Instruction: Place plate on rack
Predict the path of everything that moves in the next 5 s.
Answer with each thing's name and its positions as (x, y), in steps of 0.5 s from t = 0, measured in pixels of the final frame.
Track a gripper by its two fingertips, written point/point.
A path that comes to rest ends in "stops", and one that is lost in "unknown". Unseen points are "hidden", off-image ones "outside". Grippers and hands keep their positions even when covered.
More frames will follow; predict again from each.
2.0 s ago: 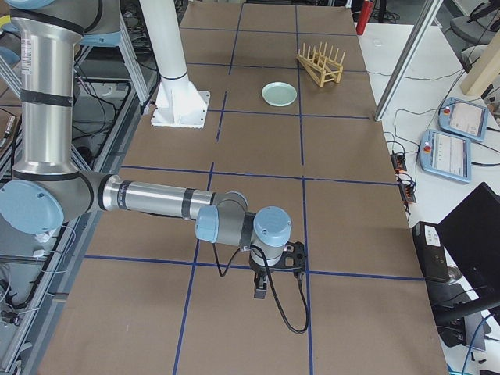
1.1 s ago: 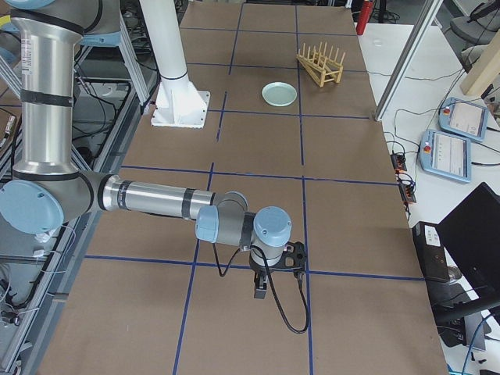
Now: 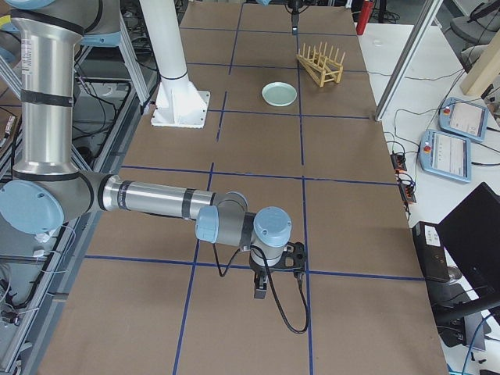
robot's left gripper: (293, 33)/(292, 39) (286, 57)/(286, 64) (287, 75)/(289, 85) (281, 91)/(282, 103) (278, 98)/(278, 109) (278, 101)/(279, 110) (278, 102)/(278, 110) (278, 103)/(278, 109) (278, 104)/(278, 110) stops

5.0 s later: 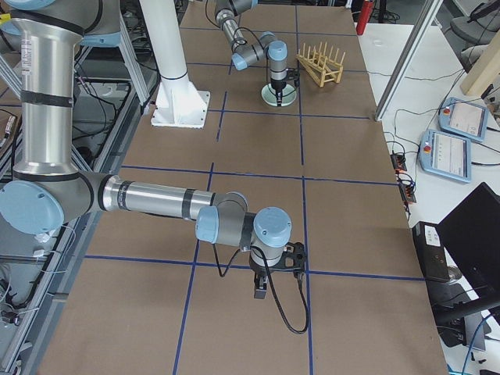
pale green plate: (279, 94) (282, 72) (285, 51) (288, 34) (291, 27) (294, 21) (301, 21) (310, 22) (319, 24) (331, 27) (337, 28)
robot's left gripper: (278, 108)/(278, 108) (278, 98)/(278, 98) (280, 68)/(281, 68) (292, 35)/(292, 35) (294, 18)/(294, 18) (292, 14)/(292, 14) (290, 15)/(290, 15) (301, 12)/(301, 12) (318, 12)/(318, 12) (329, 15)/(329, 15) (336, 17)/(337, 17)

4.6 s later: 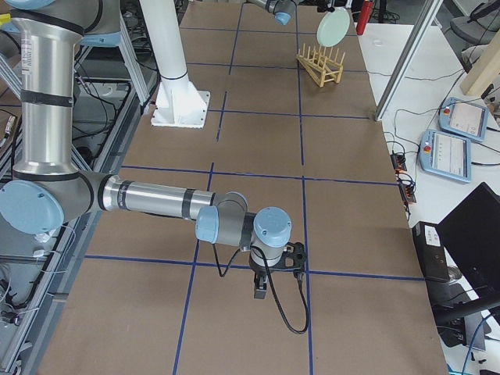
pale green plate: (334, 27) (338, 29) (342, 30) (342, 33) (340, 36) (338, 40) (335, 43) (334, 45) (333, 47) stops
robot's left gripper: (331, 16)/(331, 16) (338, 18)/(338, 17) (342, 20)/(342, 19) (342, 22)/(342, 22) (340, 26)/(340, 26) (337, 31)/(337, 30) (335, 34)/(335, 33) (332, 37)/(332, 37) (332, 39)/(332, 39) stops

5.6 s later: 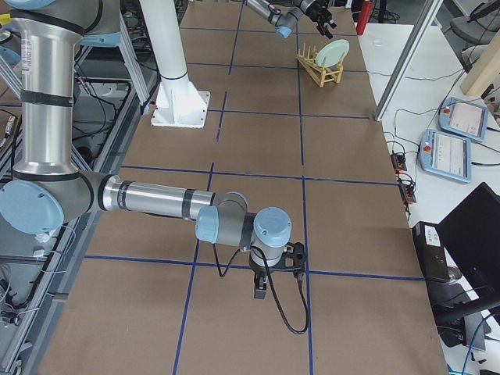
robot's left gripper: (330, 41)/(333, 32) (330, 33)/(331, 29) (324, 20)/(322, 22) (310, 16)/(307, 21) (303, 11)/(299, 19) (299, 3)/(295, 11) (289, 5)/(287, 11) (285, 6)/(284, 12) (283, 3)/(282, 8) outside/(281, 1) outside

